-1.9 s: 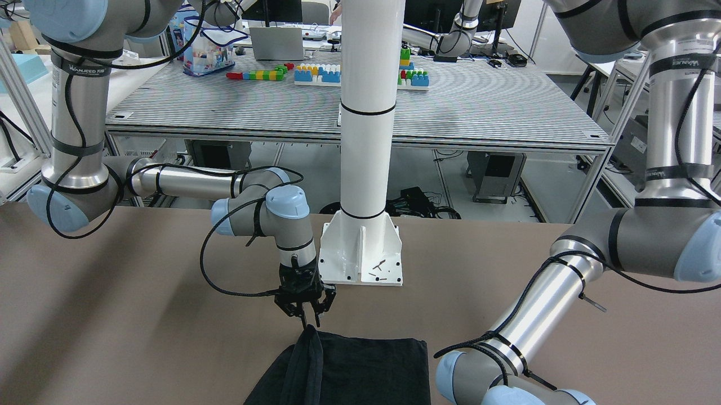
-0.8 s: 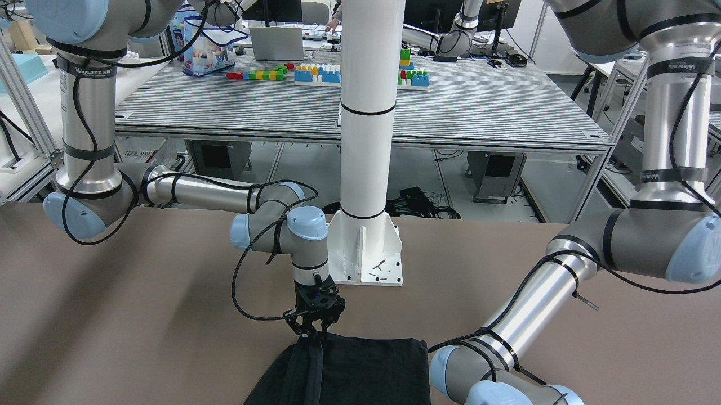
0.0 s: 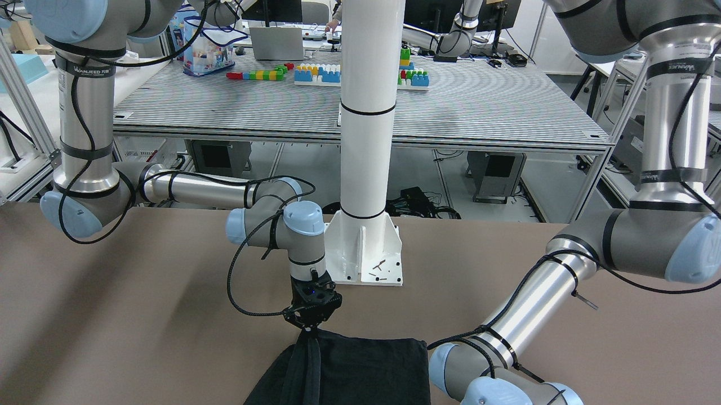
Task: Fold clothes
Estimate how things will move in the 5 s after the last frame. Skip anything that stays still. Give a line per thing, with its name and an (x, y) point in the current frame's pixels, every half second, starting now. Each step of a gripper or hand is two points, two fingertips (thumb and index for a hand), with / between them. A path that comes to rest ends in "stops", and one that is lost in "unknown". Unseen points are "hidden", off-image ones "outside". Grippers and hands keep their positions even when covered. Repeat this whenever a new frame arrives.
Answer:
black shirt: (344, 372) (336, 365) (328, 358) stops
left gripper: (308, 333)/(313, 332) (289, 320)/(300, 319) (270, 308)/(287, 306) (259, 318)/(281, 315) (252, 343)/(279, 340) (246, 368)/(278, 365) (230, 380)/(264, 380) (215, 386)/(250, 387) outside outside outside

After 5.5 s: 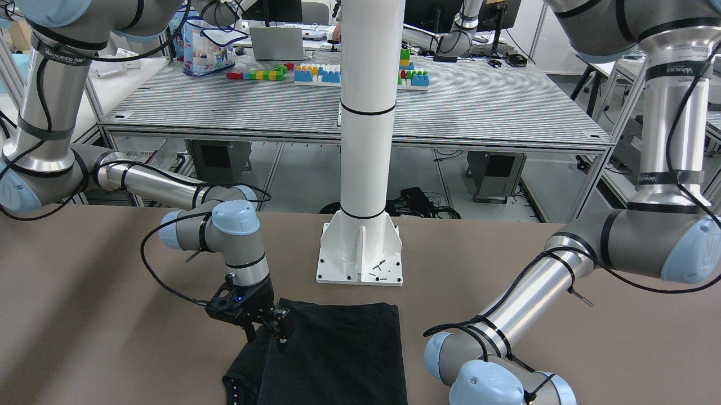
left gripper: (251, 342)/(281, 344) (259, 332)/(281, 332) (267, 322)/(281, 320) (274, 314)/(282, 312) (279, 311)/(286, 308) (281, 307)/(287, 305) (274, 307)/(286, 306) (266, 311)/(284, 312) (268, 313)/(285, 314) (277, 311)/(290, 312) (286, 310)/(295, 310)

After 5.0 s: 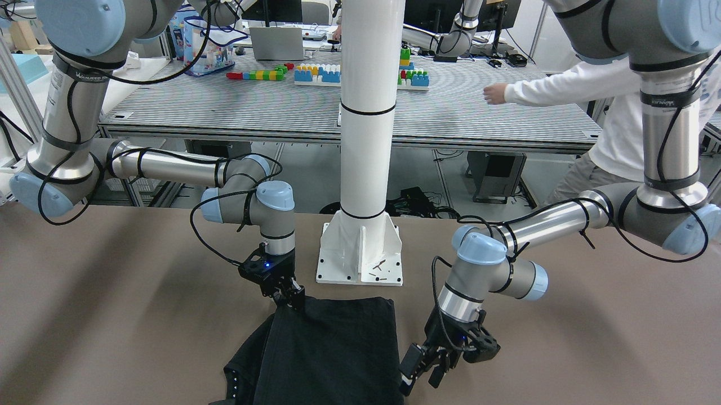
left gripper: (286, 309)/(295, 309) (284, 307)/(293, 306) (282, 305)/(292, 304) (274, 308)/(290, 308) (267, 310)/(287, 312) (267, 314)/(285, 314) (267, 312)/(283, 313) (271, 311)/(284, 311) (275, 310)/(285, 309) stops
right gripper: (404, 392)/(433, 386) (396, 349)/(420, 346) (387, 309)/(409, 309) (385, 307)/(407, 308) (383, 305)/(405, 307) (382, 306)/(403, 308) (380, 309)/(401, 309) (380, 309)/(400, 310) (380, 309)/(399, 310) (381, 309)/(398, 310) (382, 304)/(395, 306)
hand on the left: (489, 87)/(483, 91) (452, 56)/(442, 64) (418, 27)/(404, 39) (416, 23)/(404, 38) (415, 19)/(403, 37) (401, 25)/(393, 33) outside outside outside (415, 8)/(402, 17) (416, 8)/(403, 17)
hand on the right: outside outside outside outside (501, 71)/(497, 77) (463, 53)/(454, 58) (462, 47)/(456, 53) outside outside outside outside

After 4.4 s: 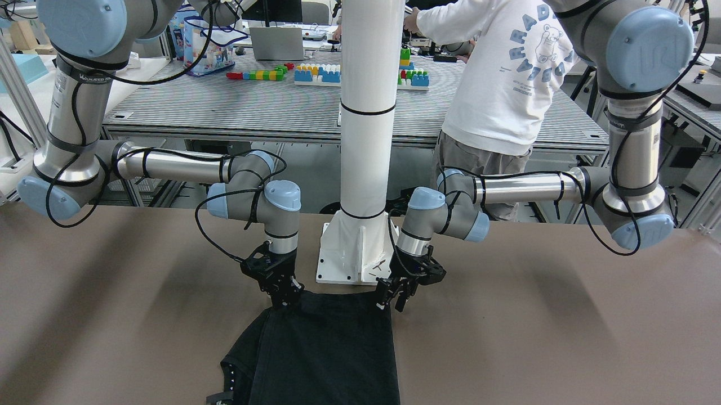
black shirt: (318, 351) (318, 351) (318, 351) (317, 352) (317, 354) (321, 368) (332, 396) hidden hidden hidden hidden
left gripper: (278, 308)/(286, 307) (278, 308)/(286, 307) (278, 308)/(286, 306) (276, 312)/(284, 310) (269, 323)/(277, 320) (266, 328)/(274, 326) outside outside outside outside outside
right gripper: (381, 309)/(399, 311) (382, 305)/(395, 306) (383, 300)/(392, 302) (386, 300)/(392, 302) (393, 310)/(399, 311) (397, 315)/(402, 316) outside outside outside outside outside
hand on the left: (415, 8)/(402, 17) (416, 8)/(403, 17) (417, 9)/(403, 18) (418, 10)/(403, 18) (417, 11)/(403, 20) (419, 14)/(405, 22) (424, 16)/(409, 27) (428, 16)/(413, 27) (431, 16)/(417, 28) (435, 17)/(422, 28) (440, 16)/(427, 27)

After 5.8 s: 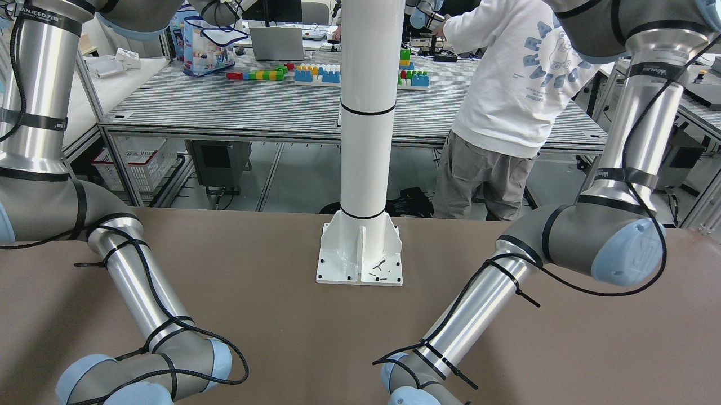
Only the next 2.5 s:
hand on the left: (446, 16)/(435, 26) (447, 16)/(435, 25) (447, 17)/(435, 25) (450, 23)/(438, 31) (467, 71)/(459, 81) (484, 119)/(479, 131)

